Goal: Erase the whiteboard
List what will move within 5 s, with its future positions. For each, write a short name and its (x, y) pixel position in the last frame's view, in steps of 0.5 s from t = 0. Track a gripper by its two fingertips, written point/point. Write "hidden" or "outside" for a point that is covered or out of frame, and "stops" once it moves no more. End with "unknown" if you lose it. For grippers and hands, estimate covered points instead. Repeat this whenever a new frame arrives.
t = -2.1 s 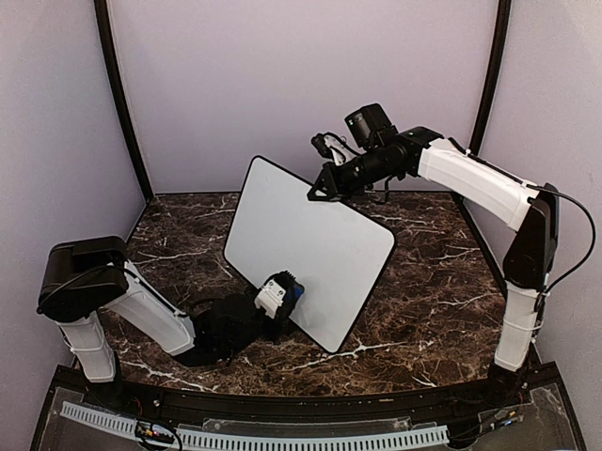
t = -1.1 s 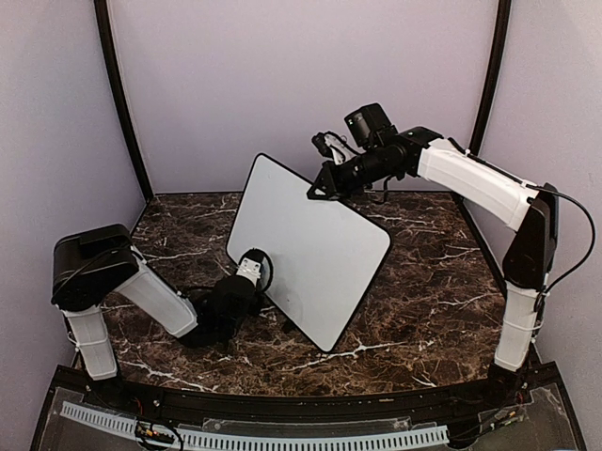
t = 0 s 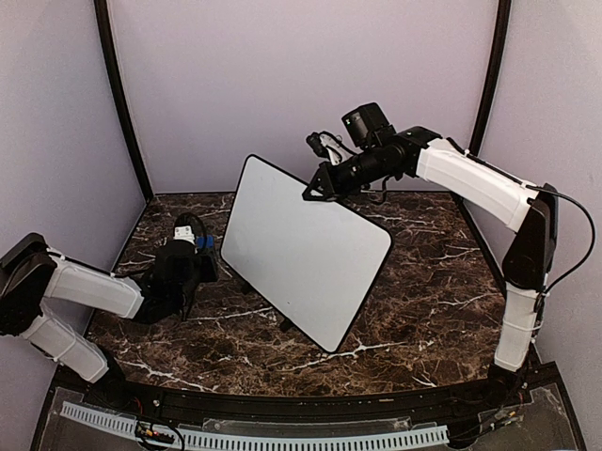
blue eraser: (204, 245) (205, 246) (197, 254) (203, 266) (213, 272) (224, 278) (235, 283) (237, 279) (236, 280) (224, 275) (208, 269)
robot's left gripper: (203, 250)/(211, 249) (203, 252)/(211, 250) (195, 257)/(222, 252) (201, 271)/(227, 268) (209, 276)/(233, 278) (226, 288)/(248, 296) (230, 286)/(250, 294) (230, 281)/(248, 289) (230, 283)/(245, 290) (223, 281)/(244, 289) (199, 276)/(233, 277)
robot's right gripper: (305, 198)/(305, 198) (303, 197)/(304, 197) (303, 197)/(303, 197) (314, 200)/(318, 200) (317, 203)/(325, 203) (317, 204)/(327, 204) (323, 207)/(333, 205) (334, 199)/(346, 197) (344, 186)/(357, 184) stops

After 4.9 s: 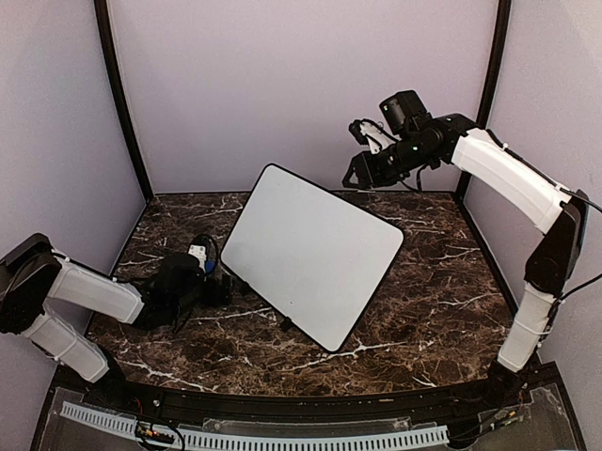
black-framed whiteboard: (310, 255) (310, 255) (310, 255) (310, 255) (310, 255) (311, 254) (312, 243) (315, 225) (316, 207) (327, 195) (353, 196)
robot's left gripper: (201, 274)/(235, 278) (201, 281)/(234, 276) (191, 282)/(223, 274) (187, 268)/(217, 258) (223, 283)/(245, 285) (234, 289)/(252, 294) (247, 288)/(252, 290) (258, 282)/(263, 283) (276, 262)/(281, 263) (295, 253)/(300, 253) (325, 254)/(330, 254)
robot's right gripper: (345, 183)/(359, 181) (344, 181)/(358, 180) (343, 181)/(358, 180) (343, 180)/(358, 178) (343, 180)/(358, 178) (346, 174)/(361, 172) (346, 173)/(362, 171) (348, 172)/(364, 170) (359, 168)/(380, 165) (360, 174)/(382, 172) (364, 173)/(386, 171)

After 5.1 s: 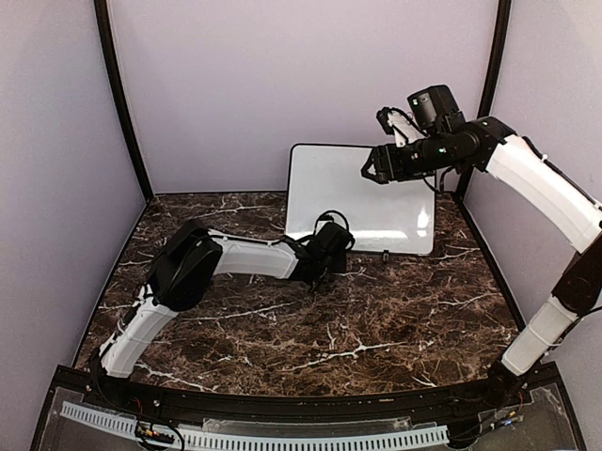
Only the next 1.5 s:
robot's left gripper: (330, 257)/(335, 257) (330, 261)/(355, 262) (286, 274)/(321, 279) (234, 248)/(267, 254)
robot's right gripper: (364, 172)/(386, 170) (362, 177)/(389, 174) (375, 198)/(407, 192) (411, 226)/(445, 220)

